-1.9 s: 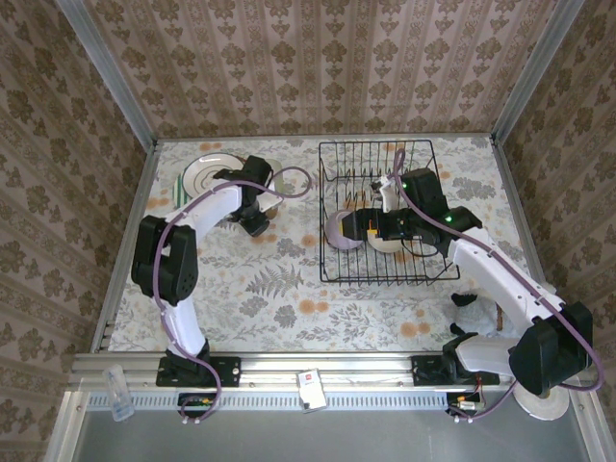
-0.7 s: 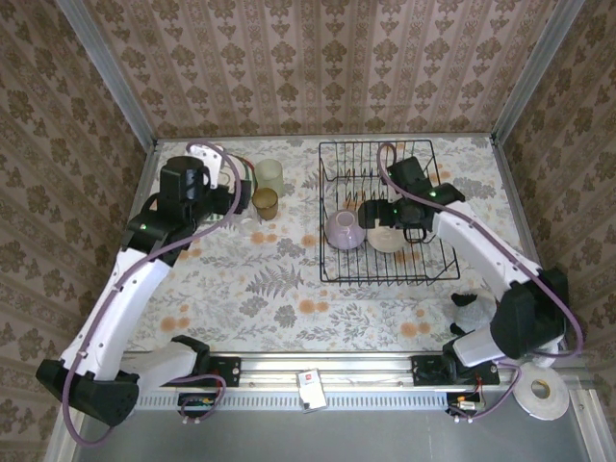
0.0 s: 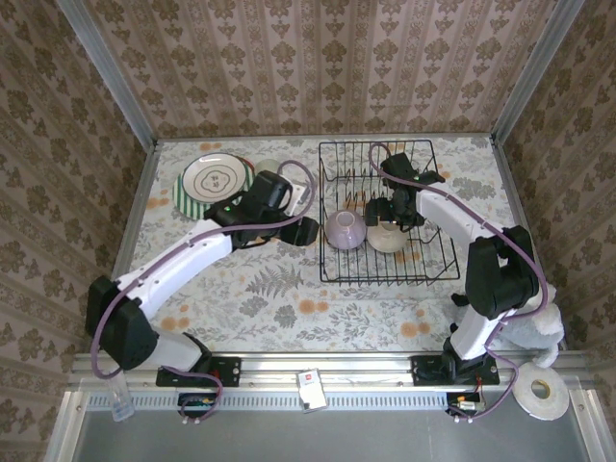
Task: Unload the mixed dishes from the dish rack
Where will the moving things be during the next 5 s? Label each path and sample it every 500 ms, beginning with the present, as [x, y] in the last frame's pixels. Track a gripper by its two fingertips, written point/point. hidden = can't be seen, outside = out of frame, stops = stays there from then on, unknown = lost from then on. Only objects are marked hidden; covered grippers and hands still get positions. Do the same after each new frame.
cream bowl: [386, 234] [388, 239] [389, 248] [388, 250] [385, 248] [381, 248] [378, 248] [377, 248] [372, 246] stops
purple bowl: [346, 229] [346, 229] [346, 229] [345, 228] [341, 225] [338, 223] stops
robot's left gripper: [292, 222]/[314, 230] [332, 227]/[346, 234] [342, 243]/[353, 249] [343, 243]/[354, 248] [339, 236]/[352, 240] [331, 220]/[358, 230] [337, 215]/[367, 226] [338, 219]/[364, 223] [344, 237]/[367, 237] [345, 237]/[370, 234] [344, 242]/[369, 238]
robot's right gripper: [374, 220]/[405, 220] [379, 229]/[405, 229] [383, 243]/[408, 245] [383, 246]/[407, 250] [385, 244]/[412, 249] [393, 238]/[416, 247] [389, 238]/[409, 247] [383, 238]/[401, 247] [380, 237]/[396, 245] [382, 237]/[391, 241] [385, 235]/[392, 239]

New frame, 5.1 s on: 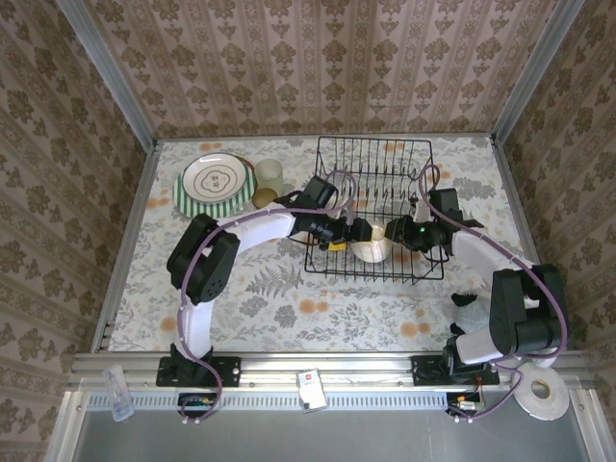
cream bowl: [372, 243] [373, 241] [374, 239] [376, 238] [377, 237] [379, 237] [378, 232] [376, 228] [369, 215] [354, 207] [325, 224]
robot's left gripper: [346, 245]/[370, 240] [350, 249]/[372, 240] [357, 250]/[376, 240] [362, 243]/[374, 235] [376, 244]/[381, 241] [385, 236]/[387, 235] [388, 233]/[389, 233] [387, 232]/[388, 232] [379, 221]/[380, 221] [357, 219]/[358, 220] [323, 253]/[323, 254]
robot's right gripper: [385, 235]/[392, 238] [387, 234]/[392, 237] [388, 233]/[391, 235] [393, 231]/[394, 231] [398, 231]/[399, 232] [399, 234]/[399, 235] [399, 236]/[401, 237] [397, 231]/[405, 235] [397, 230]/[410, 236] [392, 224]/[417, 235] [388, 224]/[414, 235]

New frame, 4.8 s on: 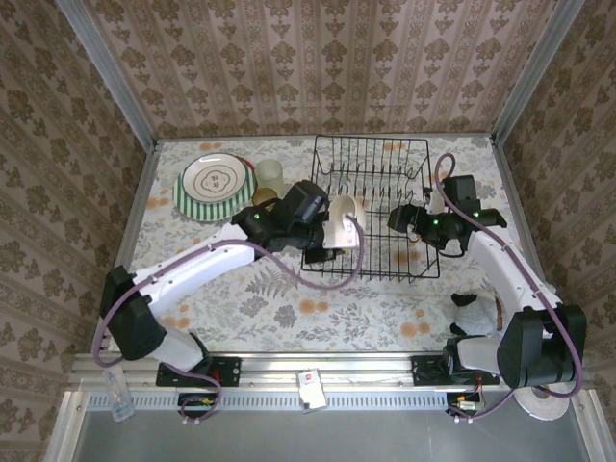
cream bowl: [346, 218] [293, 233] hidden hidden hidden hidden hidden hidden hidden [256, 244] [256, 244]
robot's left gripper: [345, 243]/[346, 245] [289, 258]/[289, 260] [268, 258]/[268, 260] [266, 267]/[266, 269] [261, 263]/[262, 264] [261, 261]/[261, 263] [262, 259]/[265, 266] [261, 243]/[272, 273] [257, 233]/[269, 266] [244, 219]/[258, 255] [238, 201]/[269, 227]
robot's right gripper: [391, 223]/[416, 235] [379, 226]/[407, 236] [372, 226]/[399, 235] [369, 228]/[397, 236] [369, 228]/[396, 236] [368, 228]/[396, 236] [368, 228]/[396, 236] [368, 228]/[396, 236] [362, 231]/[391, 237] [348, 221]/[379, 225] [332, 208]/[363, 210]

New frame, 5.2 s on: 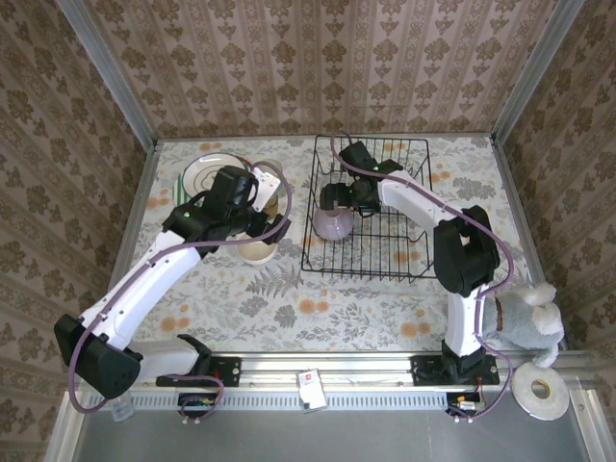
purple bowl: [333, 220] [333, 220] [347, 228] [365, 237] stops
robot's left gripper: [250, 200]/[282, 221] [261, 195]/[294, 209] [267, 198]/[297, 210] [289, 204]/[315, 216] [326, 212]/[349, 224] [343, 229]/[366, 236] [346, 234]/[368, 236] [344, 229]/[367, 228] [346, 231]/[366, 229] [347, 231]/[359, 228] [346, 231]/[356, 228]
robot's right gripper: [328, 205]/[359, 206] [322, 211]/[353, 210] [337, 212]/[361, 211] [361, 224]/[385, 225] [384, 193]/[418, 202] [391, 218]/[422, 229] [384, 222]/[414, 234] [382, 223]/[411, 235] [379, 225]/[407, 236] [377, 225]/[405, 237] [373, 227]/[400, 240]

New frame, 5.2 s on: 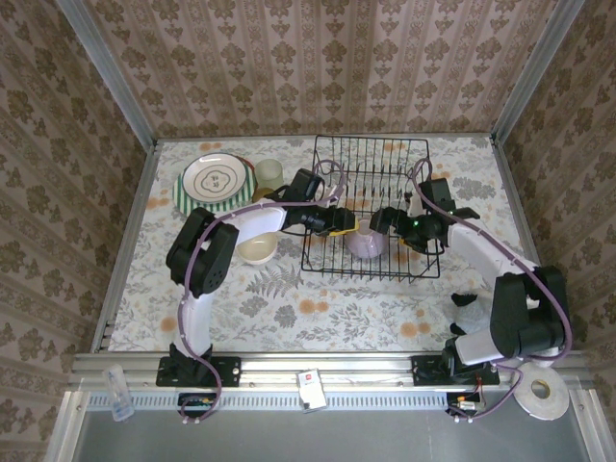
purple bowl: [366, 239] [364, 239] [363, 238] [360, 236] [358, 233] [354, 229] [350, 222] [358, 217] [361, 220] [363, 226] [380, 230]
black wire dish rack: [371, 205] [369, 205] [367, 205] [366, 205] [364, 205] [362, 205] [359, 204] stops
robot's left gripper: [345, 231]/[355, 228] [344, 231]/[353, 228] [342, 230]/[352, 227] [340, 228]/[349, 224] [339, 226]/[349, 222] [337, 222]/[347, 217] [332, 217]/[342, 212] [332, 227]/[343, 222] [329, 227]/[341, 222] [320, 228]/[344, 223] [326, 208]/[351, 210]
robot's right gripper: [373, 226]/[399, 240] [366, 223]/[388, 238] [362, 221]/[380, 238] [364, 221]/[377, 234] [365, 220]/[374, 231] [363, 215]/[371, 225] [358, 205]/[364, 213] [343, 205]/[346, 210] [346, 208]/[348, 210] [351, 216]/[352, 216] [369, 215]/[370, 216]

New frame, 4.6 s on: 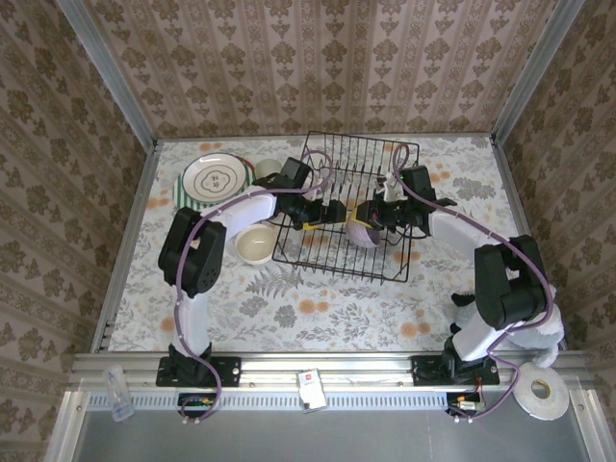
purple bowl: [363, 227] [385, 231] [392, 230] [388, 224] [370, 208] [355, 216] [343, 221] stops
black wire dish rack: [352, 204] [357, 204] [365, 203] [374, 202] stops
robot's left gripper: [319, 225]/[344, 221] [326, 206]/[352, 209] [314, 199]/[342, 204] [299, 196]/[328, 200] [279, 180]/[307, 182] [276, 175]/[301, 178] [304, 190]/[325, 201] [316, 203]/[335, 218] [319, 205]/[334, 216] [318, 200]/[332, 211] [315, 197]/[327, 207]
robot's right gripper: [352, 217]/[354, 218] [376, 216]/[377, 217] [402, 218]/[404, 219] [374, 218]/[376, 218] [355, 224]/[356, 223] [347, 240]/[347, 237] [341, 249]/[341, 246] stops

